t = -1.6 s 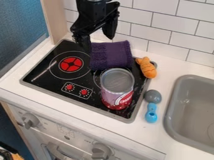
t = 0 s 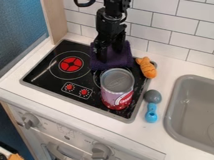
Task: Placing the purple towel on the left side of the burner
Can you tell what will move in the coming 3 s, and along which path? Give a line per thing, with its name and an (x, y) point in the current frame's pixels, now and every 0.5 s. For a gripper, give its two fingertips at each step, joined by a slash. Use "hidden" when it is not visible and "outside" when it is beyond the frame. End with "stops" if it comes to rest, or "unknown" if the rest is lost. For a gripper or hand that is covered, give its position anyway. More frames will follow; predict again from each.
purple towel: (111, 55) (110, 56) (102, 60) (88, 62) (68, 63) (53, 69) (46, 75)
black robot gripper: (103, 62)/(119, 52) (101, 63)/(117, 54) (93, 67)/(110, 58) (77, 69)/(94, 60) (57, 71)/(73, 60) (42, 78)/(58, 67) (35, 76)/(52, 64)

